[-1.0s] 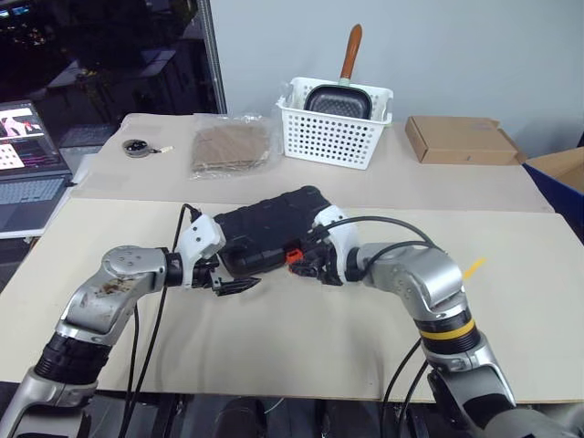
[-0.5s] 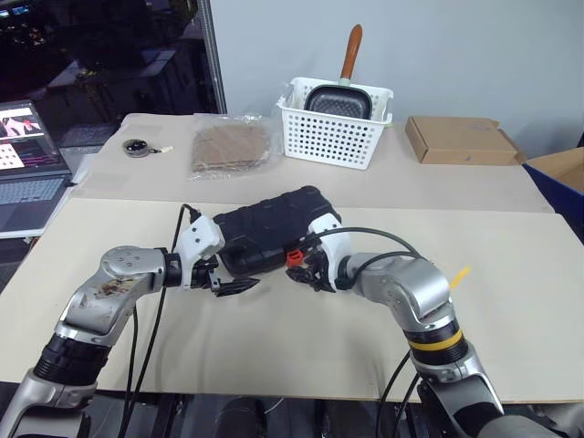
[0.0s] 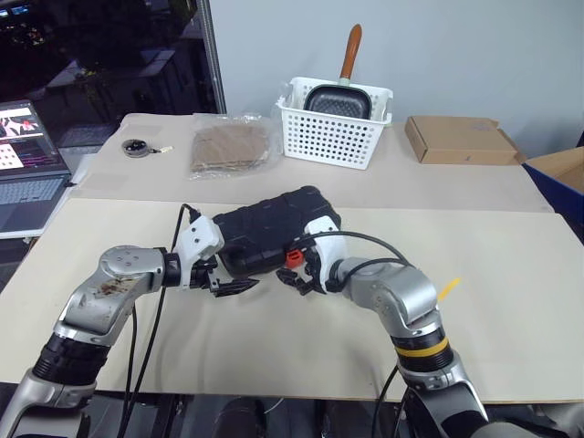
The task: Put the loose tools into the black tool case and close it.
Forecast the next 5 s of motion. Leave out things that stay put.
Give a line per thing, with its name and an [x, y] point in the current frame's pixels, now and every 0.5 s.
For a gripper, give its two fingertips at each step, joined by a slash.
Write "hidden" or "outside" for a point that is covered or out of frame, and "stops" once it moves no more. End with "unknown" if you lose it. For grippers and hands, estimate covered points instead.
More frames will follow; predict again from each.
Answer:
right gripper: [276, 273]/[282, 268] [284, 266]/[289, 257] [287, 266]/[291, 258] [289, 266]/[293, 260] [290, 266]/[293, 260] [287, 266]/[291, 260] [279, 268]/[282, 261] [289, 266]/[293, 259] [292, 272]/[291, 260] [293, 275]/[289, 259] [295, 271]/[289, 251]

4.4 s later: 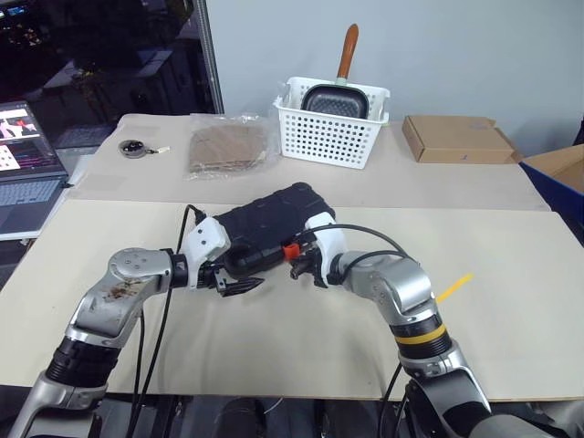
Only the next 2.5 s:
right gripper: [293, 276]/[289, 261] [295, 272]/[289, 253] [297, 267]/[289, 245] [296, 267]/[288, 242] [293, 269]/[285, 243] [289, 271]/[280, 244]

